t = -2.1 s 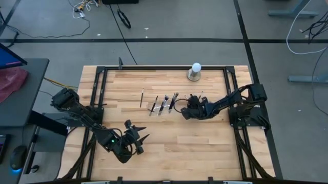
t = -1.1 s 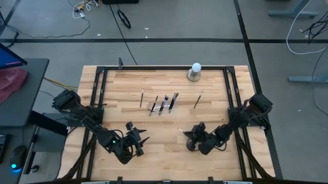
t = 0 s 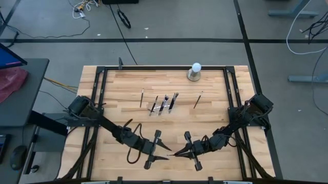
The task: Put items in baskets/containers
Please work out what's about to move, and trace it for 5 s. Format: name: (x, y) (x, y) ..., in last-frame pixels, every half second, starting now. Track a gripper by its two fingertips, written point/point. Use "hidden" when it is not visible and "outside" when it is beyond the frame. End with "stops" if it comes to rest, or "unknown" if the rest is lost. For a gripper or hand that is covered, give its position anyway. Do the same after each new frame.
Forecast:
black makeup brush with pink tip: (175, 155) (174, 154) (165, 146) (159, 127) (155, 109) (151, 102) (149, 100) (150, 101) (149, 96) (151, 97) (153, 95)
robot's left gripper: (172, 151)/(169, 159) (172, 154)/(171, 158) (169, 149)/(169, 149) (157, 123)/(157, 124) (156, 107)/(157, 107) (151, 106)/(151, 106) (150, 98)/(151, 99) (150, 99)/(151, 100) (150, 95)/(150, 95) (152, 101)/(152, 101) (154, 93)/(154, 93)
robot's right gripper: (175, 156)/(175, 155) (175, 155)/(175, 154) (175, 150)/(174, 147) (175, 147)/(176, 142) stops

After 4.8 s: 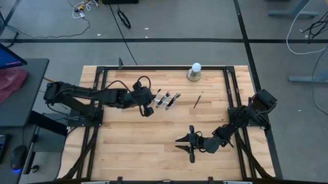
black makeup brush with pink tip: (153, 97) (152, 93) (154, 96) (157, 97) (157, 97) (153, 98) (153, 104) (155, 103) (153, 101) (154, 99) (154, 96)
robot's left gripper: (155, 96)/(155, 97) (153, 87)/(154, 88) (157, 95)/(157, 96) (161, 95)/(161, 96) (161, 97)/(161, 98) (159, 93)/(162, 98) (148, 113)/(148, 116) (155, 100)/(155, 100) (151, 107)/(151, 107) (155, 103)/(155, 104) (158, 92)/(158, 92)

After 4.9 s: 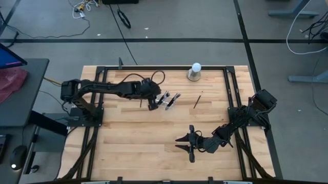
thin black makeup brush: (198, 100) (198, 100) (198, 100) (198, 100) hidden hidden (194, 102) (191, 108) (191, 110) (191, 110) (189, 115)
robot's left gripper: (157, 94)/(157, 94) (158, 88)/(158, 88) (143, 100)/(143, 100) (143, 116)/(143, 116) (144, 121)/(144, 121) (143, 120)/(144, 121) (143, 120)/(144, 121) (144, 122)/(144, 122) (144, 122)/(144, 122) (144, 122)/(144, 122) (145, 126)/(145, 127)
robot's right gripper: (175, 146)/(176, 141) (175, 146)/(176, 141) (186, 132)/(187, 128) (195, 107)/(201, 105) (196, 96)/(204, 95) (196, 96)/(202, 95) (192, 101)/(197, 99) (190, 112)/(193, 108) (189, 113)/(191, 110) (190, 112)/(191, 111) (188, 114)/(188, 114)

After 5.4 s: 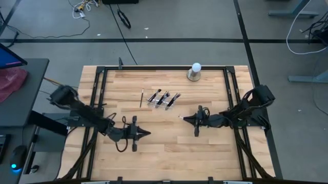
thin black makeup brush: (187, 119) (177, 139) (178, 145) (177, 147) (177, 148) (162, 126) (155, 109) (152, 95) stops
robot's left gripper: (151, 133)/(151, 133) (168, 136)/(167, 142) (175, 142)/(174, 151) (175, 148)/(174, 150) (174, 150)/(174, 151) (166, 134)/(166, 135) (152, 96)/(152, 97) (152, 95)/(153, 95) (152, 95)/(153, 97) (147, 91)/(150, 96) (129, 98)/(133, 101)
robot's right gripper: (184, 118)/(184, 118) (174, 139)/(174, 139) (175, 146)/(175, 145) (175, 147)/(175, 147) (175, 148)/(175, 147) (180, 137)/(180, 136) (180, 134)/(180, 132) stops

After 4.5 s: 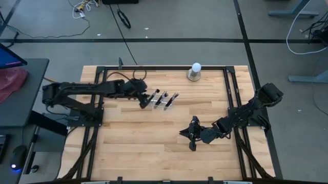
black makeup brush with white tip: hidden hidden hidden (142, 98) (142, 99) (140, 106) (139, 121) (145, 136) stops
robot's left gripper: (147, 91)/(150, 96) (129, 98)/(133, 101) (135, 99)/(139, 102) (137, 99)/(142, 102) (137, 103)/(139, 105) (134, 109)/(134, 109) (135, 126)/(135, 126) (137, 142)/(137, 144) (140, 136)/(141, 142) (143, 134)/(144, 138) (144, 136)/(144, 136)

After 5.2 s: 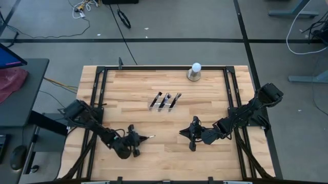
black makeup brush with white tip: (146, 139) (156, 137) (165, 139) (165, 141) (169, 136) (177, 119) (178, 105) (176, 100) stops
robot's left gripper: (145, 136)/(145, 137) (156, 135)/(156, 135) (166, 140)/(166, 140) (166, 141)/(166, 141) (166, 139)/(166, 141) (165, 136)/(166, 144) stops
robot's right gripper: (179, 133)/(180, 132) (177, 136)/(177, 134) (168, 143)/(169, 136) (169, 145)/(170, 140) (169, 143)/(169, 142) (180, 125)/(180, 124) (180, 102)/(181, 102) (176, 101)/(176, 101) (173, 101)/(175, 98) (177, 90)/(180, 86) (189, 118)/(189, 118)

